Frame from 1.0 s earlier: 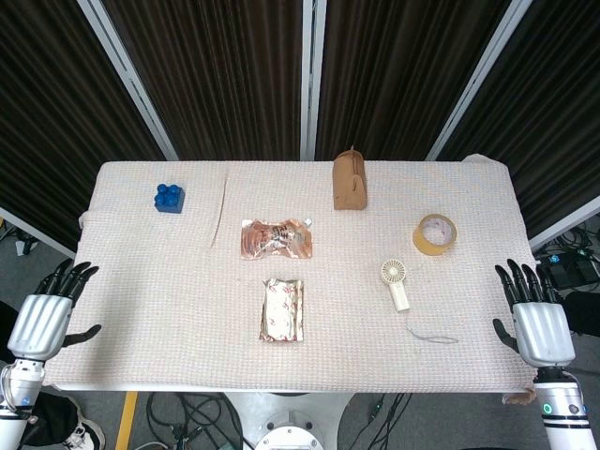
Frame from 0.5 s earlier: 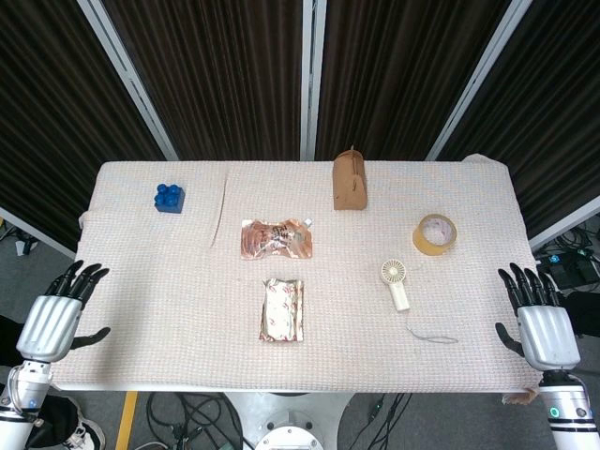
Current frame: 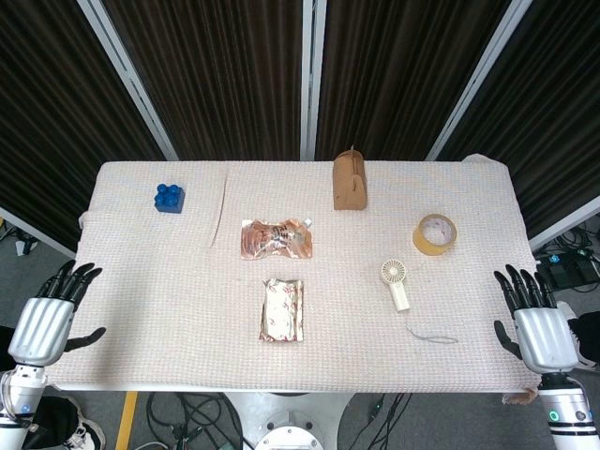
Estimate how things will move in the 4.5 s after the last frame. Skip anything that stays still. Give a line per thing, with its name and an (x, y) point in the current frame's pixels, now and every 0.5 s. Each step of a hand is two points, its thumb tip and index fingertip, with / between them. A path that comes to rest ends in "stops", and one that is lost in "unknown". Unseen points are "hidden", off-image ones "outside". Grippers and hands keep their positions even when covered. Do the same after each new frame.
left robot hand: (104, 330)/(101, 269) (106, 332)/(103, 273) (110, 335)/(108, 276) (112, 335)/(111, 276) (112, 335)/(111, 276) (114, 335)/(112, 275) (112, 334)/(110, 274) (109, 333)/(106, 273) (108, 335)/(104, 275) (108, 338)/(104, 278)
right robot hand: (497, 322)/(496, 273) (487, 338)/(472, 281) (465, 342)/(445, 293) (436, 334)/(416, 291) (420, 326)/(401, 287) (416, 323)/(398, 284) (416, 323)/(398, 283) (429, 317)/(412, 274) (482, 314)/(474, 257) (515, 331)/(522, 267)

